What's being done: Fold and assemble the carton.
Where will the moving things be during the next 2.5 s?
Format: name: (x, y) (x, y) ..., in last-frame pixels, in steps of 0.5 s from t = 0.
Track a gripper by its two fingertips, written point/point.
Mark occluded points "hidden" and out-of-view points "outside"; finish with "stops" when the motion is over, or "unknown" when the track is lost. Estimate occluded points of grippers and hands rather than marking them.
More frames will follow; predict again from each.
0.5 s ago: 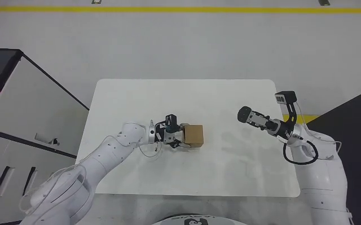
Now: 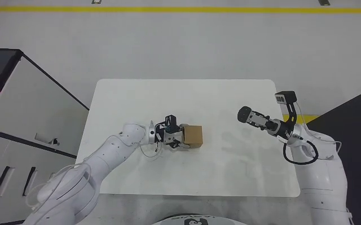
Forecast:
robot's left gripper: (189, 127)/(190, 146) (188, 127)/(190, 146) (186, 123)/(187, 152) (180, 120)/(182, 149) (172, 111)/(175, 143) (156, 106)/(160, 143)

